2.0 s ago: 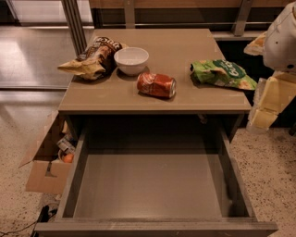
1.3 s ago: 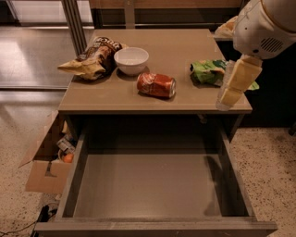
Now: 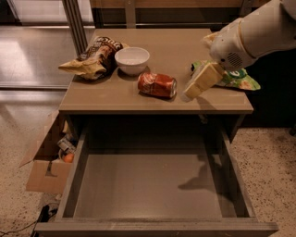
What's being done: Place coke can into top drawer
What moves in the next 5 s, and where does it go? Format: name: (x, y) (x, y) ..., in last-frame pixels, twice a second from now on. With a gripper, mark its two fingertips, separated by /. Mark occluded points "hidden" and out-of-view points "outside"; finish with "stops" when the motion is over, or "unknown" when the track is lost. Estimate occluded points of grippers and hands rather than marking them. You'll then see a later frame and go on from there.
red coke can: (156, 86) (156, 86) (156, 86) (156, 86) (156, 86) (156, 86) (156, 85) (156, 85) (156, 84) (159, 81) (169, 74)
robot gripper with yellow fingers: (185, 99)/(203, 41) (161, 94)/(175, 42) (154, 94)/(167, 45) (150, 96)/(163, 50) (147, 99)/(160, 57) (145, 100)/(157, 63) (144, 96)/(153, 70) (144, 94)/(153, 71) (144, 93)/(152, 71) (147, 89)/(156, 68) (157, 81)/(167, 59)

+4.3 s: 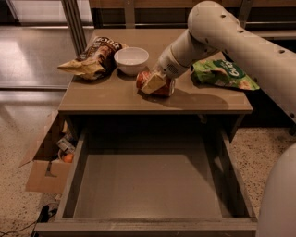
red coke can: (155, 84) (166, 76) (175, 78) (180, 89) (181, 110) (177, 115) (164, 132) (153, 149) (148, 157) (146, 160) (144, 162)
robot gripper with yellow fingers: (144, 92)/(152, 71) (154, 83)/(163, 62) (161, 85)/(172, 62) (165, 96)/(177, 72) (165, 116)/(177, 91) (161, 122)/(173, 97) (150, 139)/(161, 116) (139, 154)/(150, 133) (135, 162)/(145, 141) (134, 165)/(144, 145) (133, 168)/(142, 149)

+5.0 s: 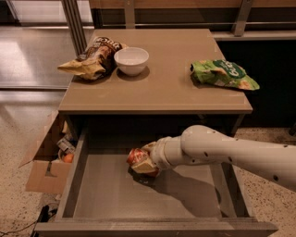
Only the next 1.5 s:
robot gripper with yellow fingers: (133, 168)/(142, 149) (133, 168)/(142, 149) (133, 173)/(145, 145) (132, 181)/(151, 139)

